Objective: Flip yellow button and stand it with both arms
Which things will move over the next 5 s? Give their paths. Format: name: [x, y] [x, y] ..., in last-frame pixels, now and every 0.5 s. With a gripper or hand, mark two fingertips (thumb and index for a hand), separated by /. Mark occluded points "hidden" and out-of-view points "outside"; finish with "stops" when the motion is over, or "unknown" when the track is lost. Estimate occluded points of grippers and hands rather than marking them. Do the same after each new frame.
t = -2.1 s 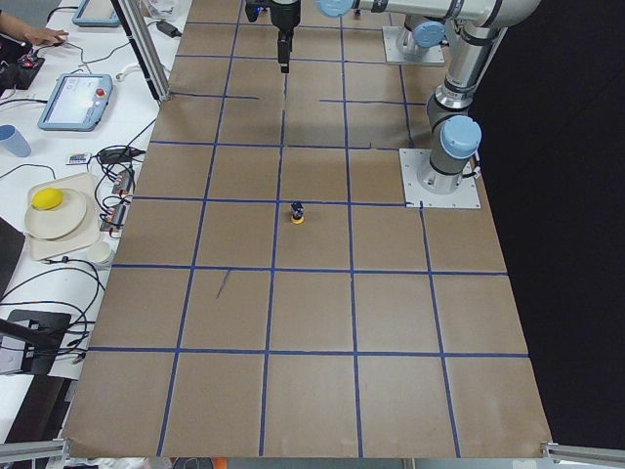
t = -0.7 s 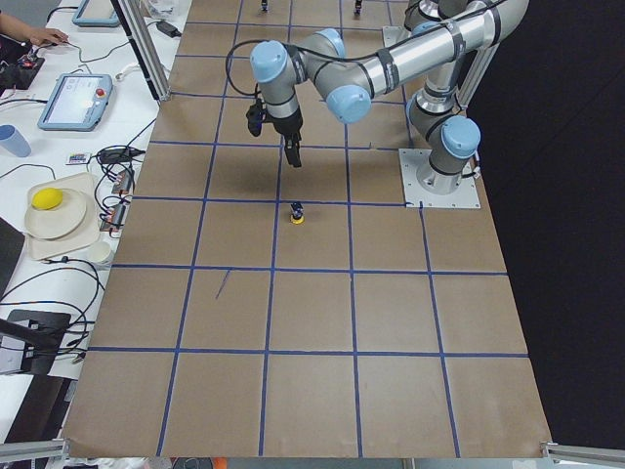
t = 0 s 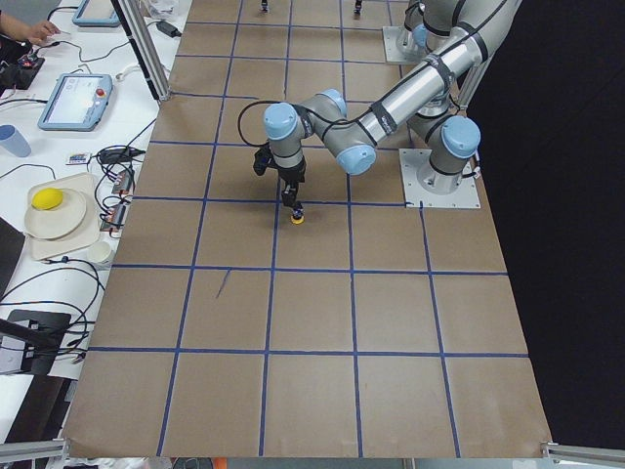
yellow push button with black body: [297, 212] [297, 212] [297, 212] [297, 212] [297, 212] [297, 211] [297, 211] [285, 168] [273, 128] hidden hidden
human hand: [49, 40]/[60, 32] [31, 30]/[37, 21] [19, 24]/[21, 14] [19, 25]/[18, 14] [20, 25]/[17, 15] [20, 25]/[18, 15] [20, 24]/[18, 15] [21, 29]/[24, 20] [23, 35]/[29, 26] [25, 42]/[30, 36] [26, 49]/[32, 46]
robot's left gripper: [295, 209]/[302, 185] [288, 211]/[303, 190] [282, 215]/[303, 199] [283, 217]/[304, 202] [289, 218]/[309, 203] [292, 218]/[308, 207] [293, 213]/[301, 207] [276, 183]/[285, 178] [268, 103]/[275, 95] [272, 21]/[276, 10] outside

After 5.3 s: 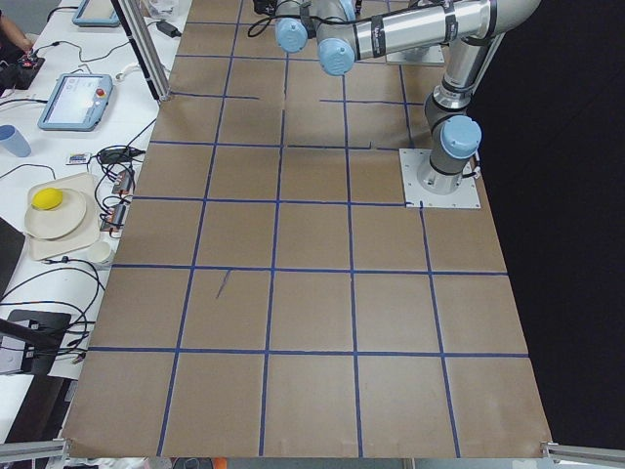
robot's left gripper: outside outside outside outside outside outside outside outside outside outside [290, 35]/[289, 1]

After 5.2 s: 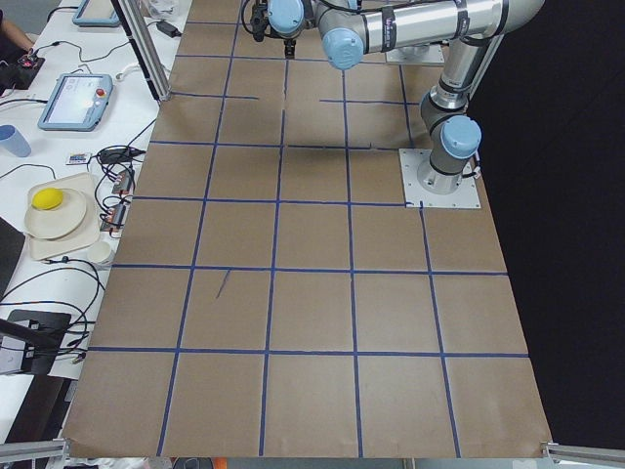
robot's left gripper: [290, 47]/[289, 14] [288, 71]/[292, 45] [287, 82]/[292, 63] [287, 81]/[290, 61] [286, 80]/[289, 60] [283, 75]/[286, 55] stops
robot's right gripper: outside outside outside outside outside outside [314, 0]/outside outside outside outside outside

